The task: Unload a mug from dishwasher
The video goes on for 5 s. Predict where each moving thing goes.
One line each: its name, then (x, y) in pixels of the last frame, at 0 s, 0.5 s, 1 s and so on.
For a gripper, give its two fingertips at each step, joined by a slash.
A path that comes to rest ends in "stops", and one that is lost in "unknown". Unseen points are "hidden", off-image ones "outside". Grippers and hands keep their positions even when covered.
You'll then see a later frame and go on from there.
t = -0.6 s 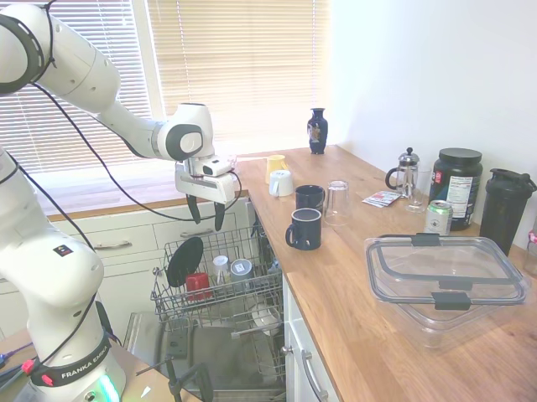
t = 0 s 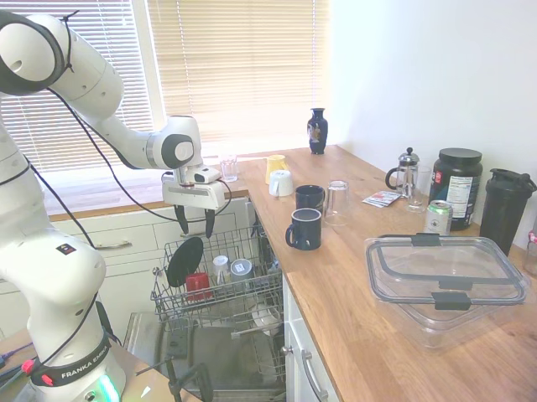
gripper: (210, 235)/(188, 231) (200, 253)/(177, 253) (197, 270)/(173, 271) (198, 277)/(174, 278) (204, 286)/(180, 288) (203, 291)/(179, 293) (204, 294)/(180, 296) (203, 299)/(180, 301) (198, 300)/(185, 301) (195, 301)/(192, 302) (196, 298)/(193, 299)

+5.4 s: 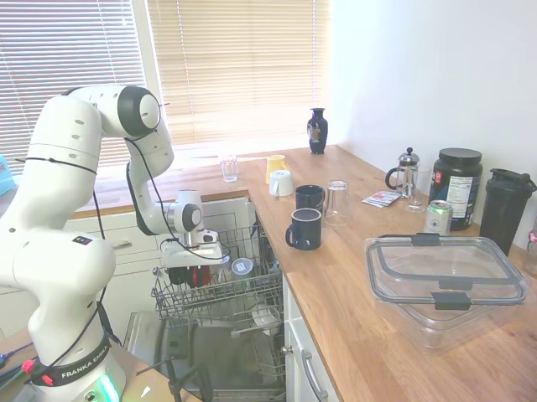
red mug: (198, 273) (200, 257) (209, 249) (217, 233) (225, 214) (240, 196) (253, 197) (260, 198) (267, 199) (272, 198) (275, 197)
gripper: (199, 288)/(196, 288) (202, 269)/(200, 270) (209, 263)/(206, 263) (217, 247)/(215, 248) (223, 230)/(221, 230) (237, 212)/(235, 211) (246, 211)/(244, 211) (257, 214)/(254, 213) (262, 214)/(260, 213) (266, 212)/(264, 212) (269, 211)/(267, 210)

